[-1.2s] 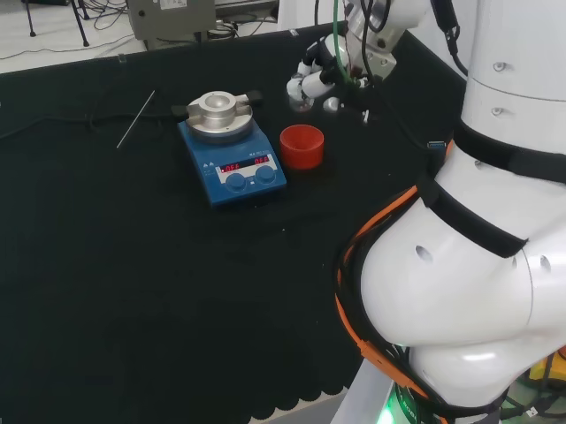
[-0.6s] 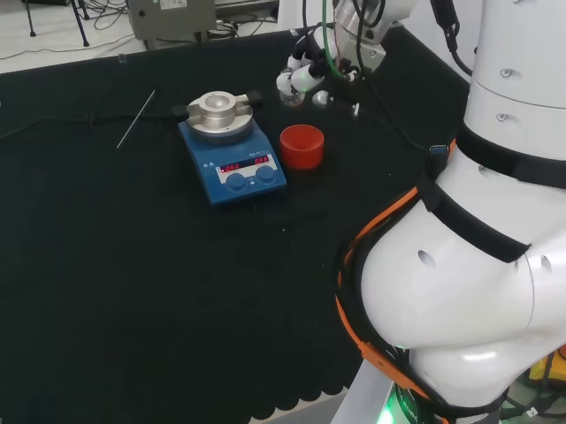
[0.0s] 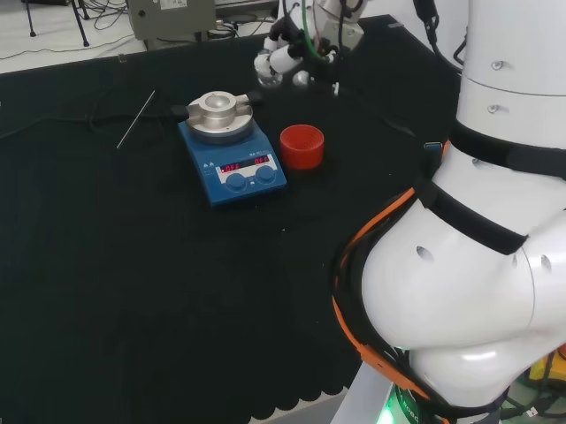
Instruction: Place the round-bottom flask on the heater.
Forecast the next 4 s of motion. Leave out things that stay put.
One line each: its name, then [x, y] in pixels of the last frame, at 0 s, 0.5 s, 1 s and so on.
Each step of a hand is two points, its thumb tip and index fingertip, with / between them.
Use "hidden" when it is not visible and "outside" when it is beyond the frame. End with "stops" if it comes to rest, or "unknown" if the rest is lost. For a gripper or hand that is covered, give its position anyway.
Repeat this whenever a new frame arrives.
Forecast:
clear glass round-bottom flask: [269, 72] [232, 72] [215, 82] [213, 93] [214, 97] stops
five-fingered robot hand: [260, 64]/[267, 53] [224, 63]/[229, 51] [209, 72]/[213, 60] [202, 84]/[207, 70] [201, 89]/[205, 74] [209, 89]/[211, 74] [213, 94]/[217, 78] [216, 87]/[221, 73] [219, 76]/[224, 58]

